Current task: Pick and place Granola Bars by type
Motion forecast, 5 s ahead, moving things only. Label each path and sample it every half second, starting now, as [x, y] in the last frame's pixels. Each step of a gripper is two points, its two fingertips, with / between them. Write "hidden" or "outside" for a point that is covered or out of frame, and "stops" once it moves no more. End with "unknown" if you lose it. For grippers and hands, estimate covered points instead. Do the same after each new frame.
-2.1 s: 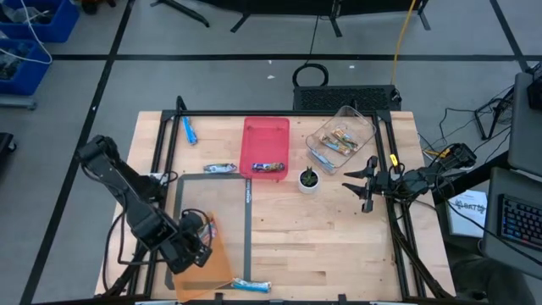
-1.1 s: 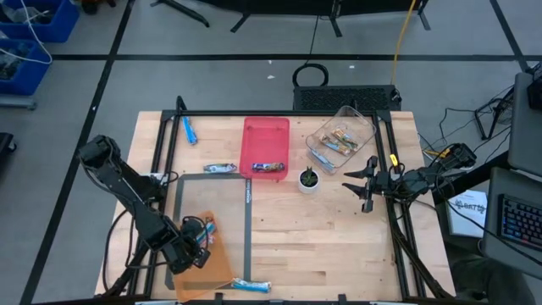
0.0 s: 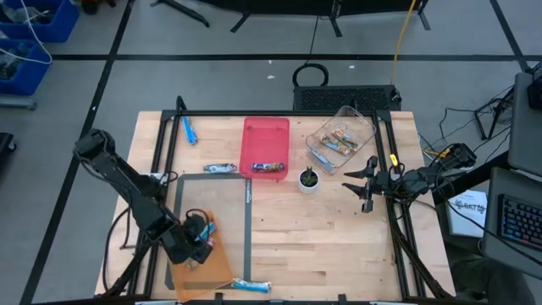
robot's left gripper: [201, 251]/[207, 255] [218, 221]/[221, 226] [225, 191]/[226, 197] [208, 160]/[210, 168] [212, 147]/[213, 159] [208, 158]/[208, 171] [212, 159]/[212, 173] [215, 159]/[216, 173] [217, 161]/[218, 174] [218, 164]/[219, 173] [217, 168]/[218, 169]

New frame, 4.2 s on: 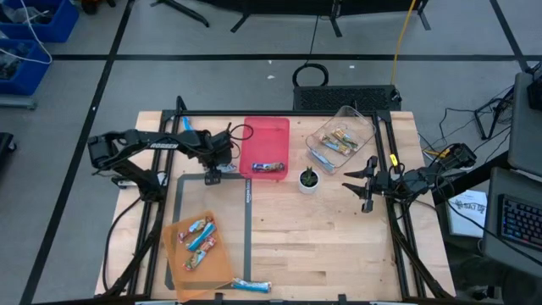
silver granola bar: [220, 168] [219, 162] [218, 157] [221, 151] [235, 147] [252, 150] [264, 152] [268, 152] [267, 156] [269, 151] [273, 147]
robot's left gripper: [217, 161]/[218, 174] [219, 167]/[219, 169] [216, 166]/[216, 167] [217, 150]/[217, 150] [234, 148]/[234, 148] [251, 148]/[251, 148] [263, 151]/[263, 152] [267, 148]/[267, 148] [266, 155]/[266, 156] [267, 154]/[267, 158] [264, 134]/[267, 144]

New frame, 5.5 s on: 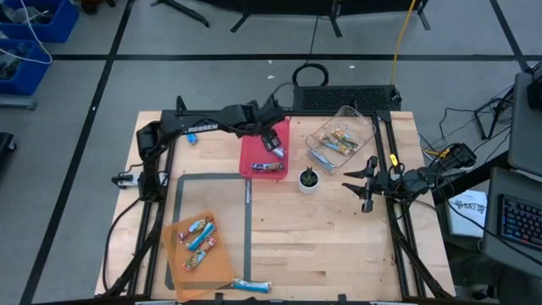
robot's left gripper: [265, 121]/[271, 130] [246, 108]/[255, 115] [215, 103]/[229, 109] [184, 108]/[206, 109] [180, 128]/[200, 127] [180, 136]/[199, 133] [182, 135]/[199, 132] [182, 134]/[199, 130] [184, 135]/[201, 131] [184, 136]/[201, 132] [185, 139]/[202, 134]

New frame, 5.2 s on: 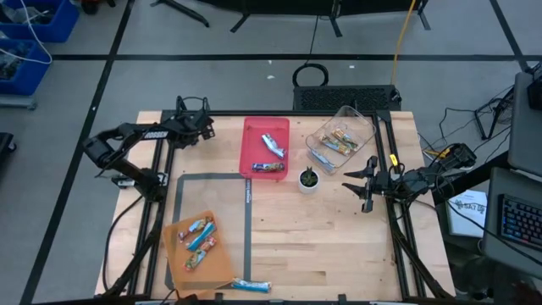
blue granola bar: hidden hidden hidden hidden hidden hidden [229, 114] [245, 102] [253, 123] [259, 140] [265, 145]
robot's left gripper: [186, 139]/[202, 134] [186, 139]/[202, 134] [190, 138]/[199, 134] [194, 139]/[194, 139] [198, 138]/[198, 138] [203, 131]/[204, 131] [226, 121]/[226, 121] [238, 107]/[238, 107] [243, 123]/[243, 123] [249, 139]/[249, 139] [257, 143]/[257, 144]

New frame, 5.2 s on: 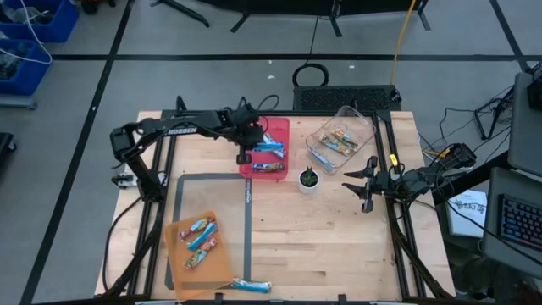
robot's left gripper: [257, 145]/[257, 145] [259, 151]/[259, 151] [260, 152]/[260, 155] [259, 148]/[259, 158] [259, 138]/[259, 150] [252, 147]/[250, 160] [245, 176]/[244, 189] [245, 205]/[244, 220] [246, 230]/[244, 246] [248, 247]/[244, 266] [250, 259]/[246, 280]

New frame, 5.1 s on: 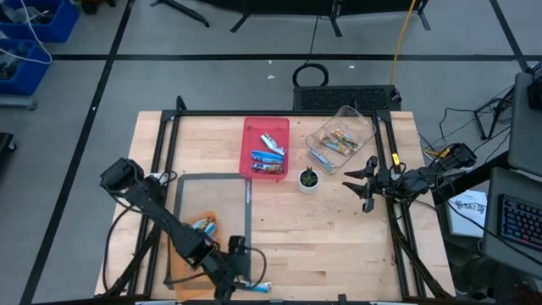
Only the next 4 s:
light blue granola bar: [251, 286] [251, 286] [251, 286] [251, 286] [253, 278] [256, 271] [259, 263] [286, 206] [304, 160]
robot's left gripper: [251, 263]/[246, 284] [252, 277]/[246, 298] [252, 272]/[249, 293] [253, 277]/[249, 298] [251, 276]/[247, 295] [249, 282]/[247, 290] [259, 265]/[259, 266] [286, 204]/[286, 205] [306, 164]/[306, 164]
robot's right gripper: [343, 182]/[345, 175] [343, 183]/[344, 175] [343, 183]/[344, 175] [343, 183]/[344, 175] [343, 183]/[344, 175] [343, 183]/[344, 175] [349, 176]/[350, 168] [357, 165]/[358, 157] [347, 160]/[350, 143]

